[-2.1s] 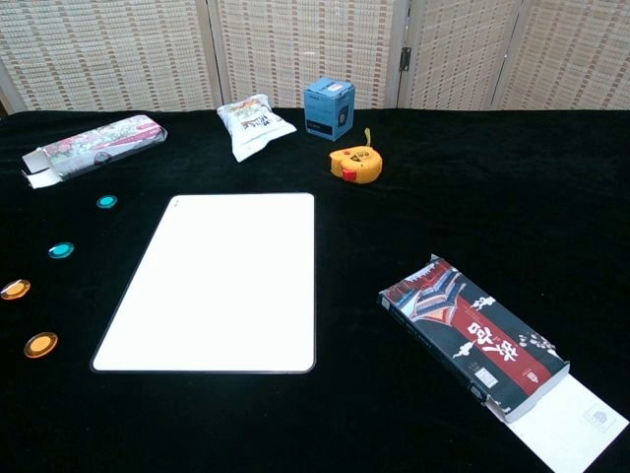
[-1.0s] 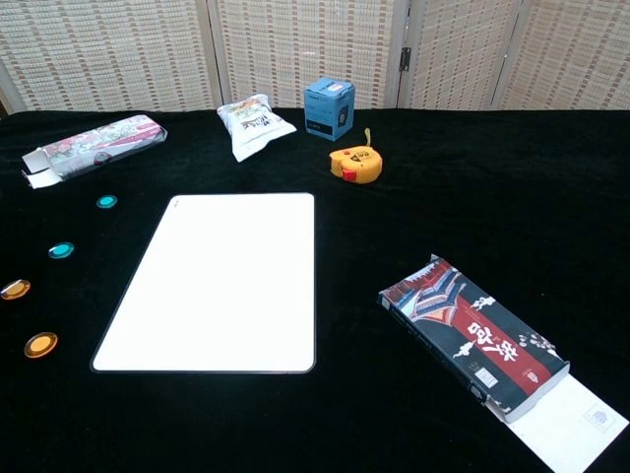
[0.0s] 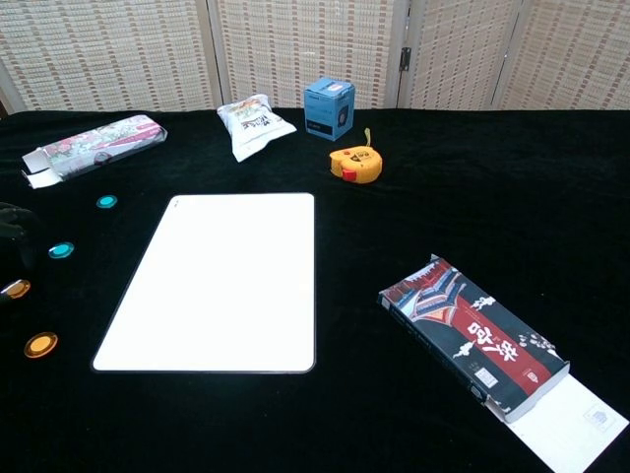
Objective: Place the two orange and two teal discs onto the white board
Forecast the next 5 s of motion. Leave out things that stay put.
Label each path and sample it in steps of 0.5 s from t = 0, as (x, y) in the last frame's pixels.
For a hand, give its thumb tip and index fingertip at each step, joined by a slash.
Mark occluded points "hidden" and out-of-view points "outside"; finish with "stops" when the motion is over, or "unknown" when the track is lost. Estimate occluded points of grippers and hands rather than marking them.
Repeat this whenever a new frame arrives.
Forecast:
orange disc: (16, 289) (16, 289) (14, 290) (29, 271) (144, 230) (189, 237) (194, 240) stops
robot hand: (10, 298)/(29, 269) (13, 303)/(28, 279) (13, 302)/(25, 280) (28, 285)/(41, 261) (142, 243)/(158, 223) (179, 242)/(205, 215) (134, 257)/(167, 224) (61, 305)/(94, 278) (31, 341)/(65, 314) (28, 355)/(61, 329) (30, 359)/(58, 333)

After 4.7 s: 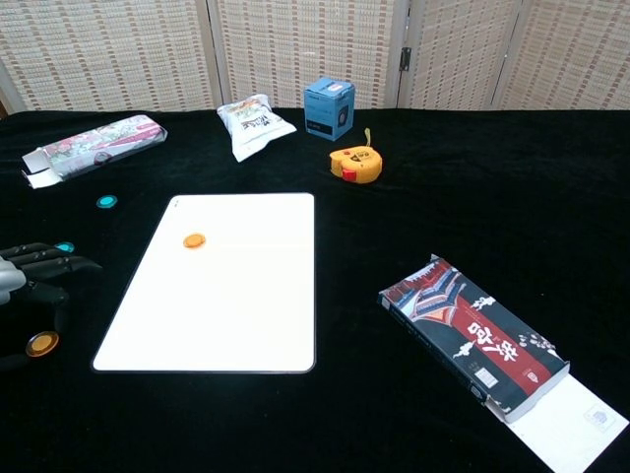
orange disc: (42, 344) (44, 344) (96, 270) (170, 234) (221, 230) (230, 236) stops
robot hand: (29, 359)/(59, 332) (31, 359)/(58, 333) (86, 284)/(112, 261) (163, 245)/(184, 227) (215, 240)/(232, 225) (222, 243)/(238, 229) (214, 232)/(234, 216) (177, 203)/(198, 183) (122, 194)/(136, 178) (101, 207)/(114, 195) (103, 208)/(112, 196)

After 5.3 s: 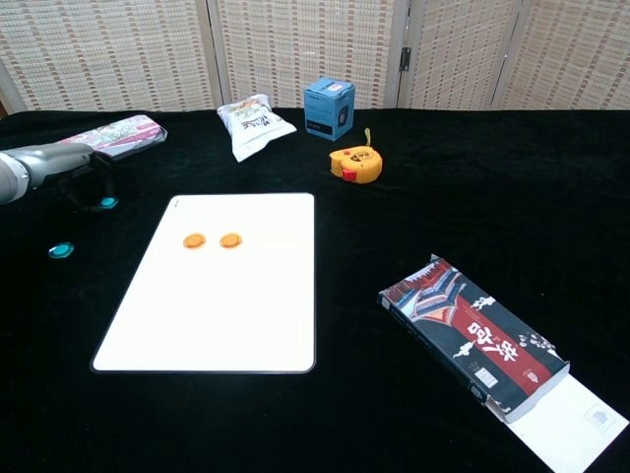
teal disc: (108, 202) (119, 195) (149, 211) (175, 252) (186, 280) (193, 288) stops
teal disc: (61, 250) (61, 250) (61, 250) (61, 250) (61, 250) (61, 250) (61, 250) (61, 250) (61, 250) (62, 250) (73, 241)
robot hand: (103, 208)/(111, 197) (113, 201)/(124, 190) (141, 219)/(156, 205) (164, 261)/(186, 244) (170, 284)/(197, 266) (165, 280)/(204, 257) (97, 255)/(124, 235) (61, 258)/(84, 239) (55, 260)/(75, 243) (57, 259)/(73, 243) (68, 250)/(84, 235)

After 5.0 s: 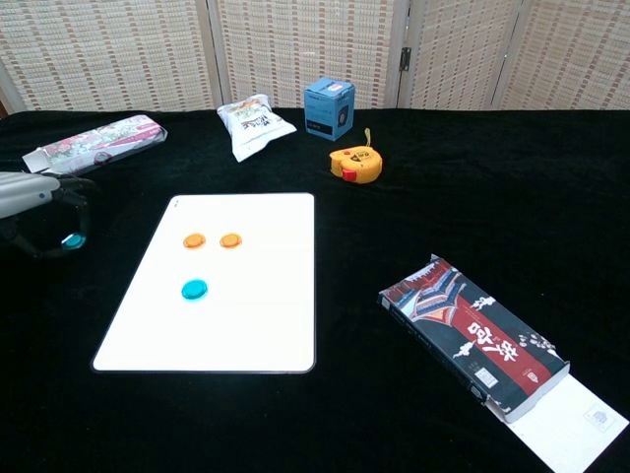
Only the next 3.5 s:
teal disc: (73, 241) (164, 234) (225, 262) (237, 277) (237, 287) (239, 293) stops
robot hand: (68, 250)/(84, 235) (157, 246)/(179, 230) (218, 274)/(240, 259) (229, 288)/(251, 276) (227, 295)/(253, 282) (197, 263)/(227, 241) (121, 179)/(151, 136) outside

